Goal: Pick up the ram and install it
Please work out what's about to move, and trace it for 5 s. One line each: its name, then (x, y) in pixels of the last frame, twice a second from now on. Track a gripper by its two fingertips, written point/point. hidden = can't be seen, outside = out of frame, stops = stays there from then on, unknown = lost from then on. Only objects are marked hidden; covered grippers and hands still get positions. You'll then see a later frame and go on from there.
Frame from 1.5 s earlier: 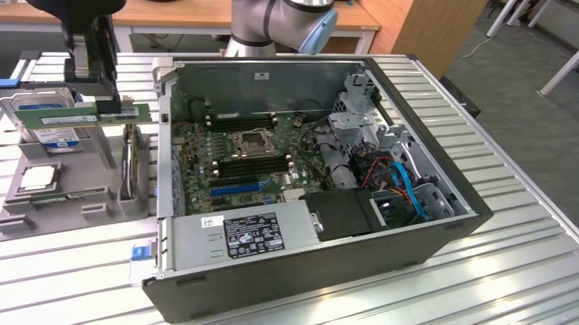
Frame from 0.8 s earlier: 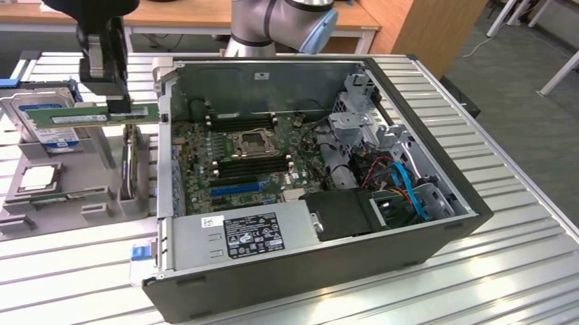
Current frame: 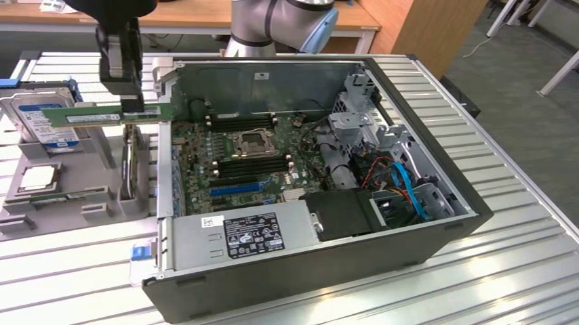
green RAM stick: (109, 116) (119, 115) (130, 114) (143, 113) (156, 112) (168, 112) (179, 112) (190, 111) (201, 111) (212, 110) (221, 110)
black robot gripper: (133, 111)/(134, 107) (144, 111)/(145, 106) (155, 110)/(156, 106) (167, 109)/(168, 105) (181, 109)/(181, 105) (192, 109)/(193, 104) (204, 108)/(204, 104) (215, 108)/(215, 103) (226, 107)/(225, 103) (237, 107)/(236, 102) (246, 106)/(245, 102)

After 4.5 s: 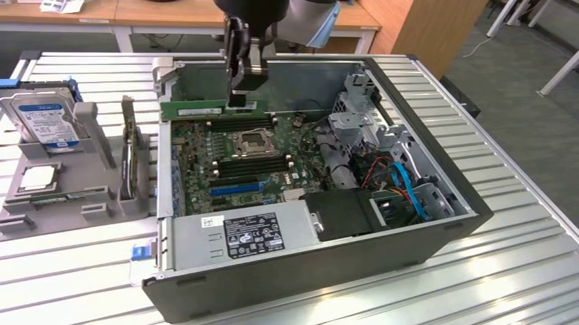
green RAM stick: (212, 110) (221, 110) (230, 109) (239, 109) (249, 108) (253, 108) (254, 108) (254, 108) (256, 108) (262, 108) (263, 108)
black robot gripper: (237, 107)/(236, 102) (246, 106)/(245, 102) (255, 105)/(254, 101) (264, 105)/(263, 101) (273, 104)/(271, 100) (277, 104)/(276, 100) (279, 104)/(277, 100) (280, 104)/(278, 100) (282, 104)/(280, 100) (287, 104)/(285, 100) (288, 103)/(286, 100)

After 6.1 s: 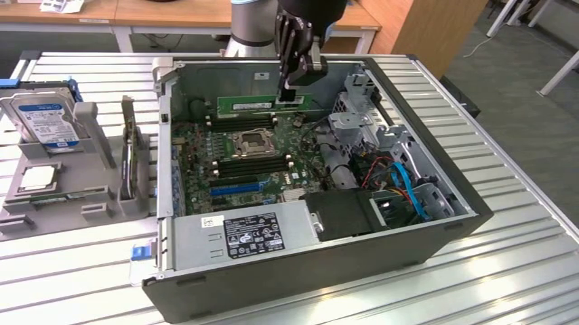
green RAM stick: (263, 105) (263, 103) (263, 101) (263, 99) (262, 97) (261, 95) (260, 93) (260, 92) (259, 90) stops
black robot gripper: (287, 100)/(285, 97) (286, 98)/(284, 95) (285, 97)/(284, 93) (285, 95)/(283, 91) (284, 93)/(282, 89) (283, 91)/(281, 88) (282, 90)/(280, 86) (281, 88)/(280, 84) (281, 86)/(279, 83) stops

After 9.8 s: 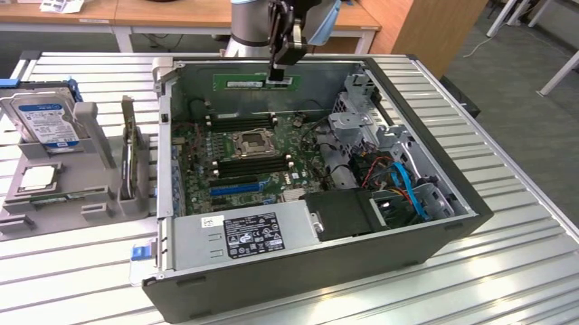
green RAM stick: (256, 84) (256, 86) (256, 88) (256, 92) (255, 95) (255, 99) (255, 104) (254, 108) (254, 111) stops
black robot gripper: (276, 80)/(274, 77) (276, 82)/(274, 78) (276, 84)/(274, 81) (275, 88)/(274, 84) (275, 91)/(273, 88) (274, 96)/(273, 92) (274, 100)/(272, 97) (273, 105)/(271, 101) stops

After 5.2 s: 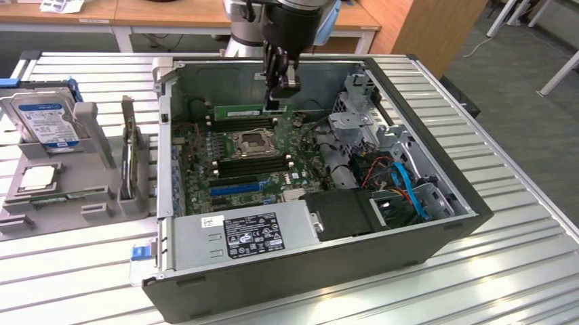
green RAM stick: (253, 113) (254, 114) (255, 116) (255, 118) (255, 119) (255, 120) (255, 121) (255, 124) (254, 127) (253, 130) (253, 136)
black robot gripper: (272, 109)/(271, 106) (273, 111)/(271, 107) (274, 113)/(272, 109) (274, 115)/(272, 111) (274, 116)/(272, 113) (274, 117)/(272, 114) (273, 119)/(272, 115) (273, 121)/(271, 118) (273, 125)/(271, 121) (272, 127)/(271, 124) (271, 133)/(269, 130)

